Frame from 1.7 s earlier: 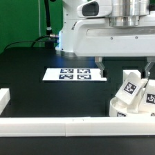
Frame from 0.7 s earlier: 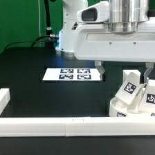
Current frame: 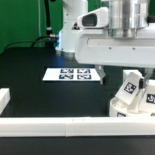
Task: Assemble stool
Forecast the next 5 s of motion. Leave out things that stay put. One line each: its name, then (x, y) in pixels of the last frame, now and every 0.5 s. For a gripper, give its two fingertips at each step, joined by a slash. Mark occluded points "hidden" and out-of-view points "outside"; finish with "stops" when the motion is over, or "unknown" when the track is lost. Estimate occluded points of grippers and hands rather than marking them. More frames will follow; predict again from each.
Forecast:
gripper: (108, 85)/(139, 87) (108, 86)/(138, 90) (107, 92)/(137, 96) (105, 88)/(136, 91) (115, 69)/(148, 69) (116, 69)/(147, 69) (116, 69)/(147, 69) (116, 70)/(144, 72) (118, 76)/(146, 77) (117, 79)/(145, 80) (121, 78)/(137, 79)

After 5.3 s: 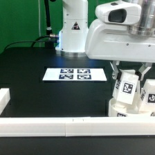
white stool leg: (125, 90) (115, 90) (114, 90) (112, 91) (111, 90) (108, 91) (108, 91) (109, 91) (110, 91) stops
white stool leg: (130, 90) (125, 91) (125, 91) (124, 91) (123, 91) (121, 91) stops
white stool leg: (150, 96) (145, 97) (144, 97) (142, 97) (141, 97) (139, 98) stops
round white stool seat: (133, 111) (127, 112) (127, 112) (124, 112) (123, 113) (121, 113) stops
gripper: (119, 78)/(134, 79) (105, 81)/(122, 80) (105, 82)/(121, 82) (104, 82)/(120, 83) (107, 83)/(122, 86) (104, 84)/(118, 87) (105, 85)/(117, 88) (105, 85)/(116, 89) (102, 74)/(125, 79) (103, 70)/(127, 74) (99, 65)/(132, 63)

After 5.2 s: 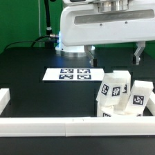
white stool leg: (110, 91) (110, 91) (110, 91) (110, 91) (110, 91) (110, 91) (110, 91) (109, 91) (107, 92) (105, 92) (105, 92)
white stool leg: (121, 91) (121, 91) (121, 91) (121, 91) (121, 91) (121, 91) (121, 91) (120, 91) (118, 91) stops
white stool leg: (139, 98) (139, 98) (139, 98) (139, 98) (139, 98) (139, 98) (139, 98) (137, 98) (134, 98) stops
round white stool seat: (120, 113) (120, 113) (120, 113) (120, 113) (120, 113) (120, 113) (120, 113) (119, 113) (116, 113) stops
gripper: (98, 66)/(130, 64) (105, 64)/(127, 60) (109, 66)/(121, 59) (117, 69)/(112, 62) (120, 75)/(105, 66) (120, 84)/(104, 74) (115, 84)/(105, 77) (112, 83)/(106, 77) (103, 83)/(104, 78) (98, 82)/(105, 78) (93, 81)/(108, 79)

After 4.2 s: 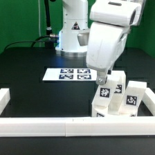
white stool leg: (106, 92) (105, 92) (104, 93) (104, 93) (105, 93) (114, 93) (122, 94) stops
white stool leg: (116, 91) (117, 91) (117, 91) (118, 91) (119, 91) (121, 89) (121, 88) stops
white stool leg: (133, 98) (133, 98) (134, 97) (135, 97) (138, 97) (144, 95) (148, 92) stops
round white stool seat: (115, 113) (115, 113) (116, 112) (117, 112) (119, 112) (125, 111) (131, 110) stops
gripper: (102, 82)/(105, 78) (95, 82)/(106, 79) (93, 81)/(108, 80) (96, 80)/(112, 82) (99, 80)/(114, 83) (113, 81)/(122, 85) (125, 81)/(129, 86) (128, 70)/(138, 76) (128, 64)/(145, 68) (119, 68)/(150, 68) (116, 69)/(150, 67)

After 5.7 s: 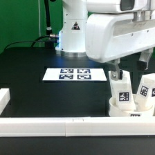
white stool leg: (123, 94) (123, 94) (123, 94) (123, 94) (123, 95) (125, 96) (126, 96) (131, 96) (134, 97) (136, 97) (140, 98)
white stool leg: (121, 88) (121, 88) (121, 88) (120, 88) (119, 89) (120, 90) (115, 90) (115, 91) (115, 91) stops
white stool leg: (148, 92) (148, 92) (148, 92) (148, 92) (148, 93) (149, 94) (146, 93) (147, 93) (146, 92) (145, 92) (143, 91)
round white stool seat: (132, 109) (132, 109) (132, 109) (132, 110) (132, 111) (132, 112) (129, 112) (130, 112) (131, 112) (132, 112) (133, 112)
gripper: (119, 78)/(140, 70) (124, 82)/(130, 72) (125, 91)/(121, 79) (123, 92)/(121, 82) (121, 90)/(121, 84) (118, 90)/(127, 86) (117, 89)/(130, 87) (122, 88)/(139, 89) (124, 87)/(141, 90) (130, 88)/(143, 92) (138, 88)/(148, 93)

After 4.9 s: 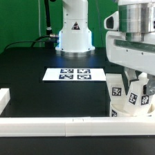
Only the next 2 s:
white stool leg: (139, 98) (145, 98) (149, 98) (151, 98) (150, 97)
white stool leg: (116, 92) (116, 93) (117, 95) (121, 96) (120, 98)
white stool leg: (144, 92) (140, 91) (134, 90) (130, 89) (128, 89)
gripper: (136, 88)/(147, 93) (147, 89)/(151, 92) (154, 89)/(152, 93) outside outside

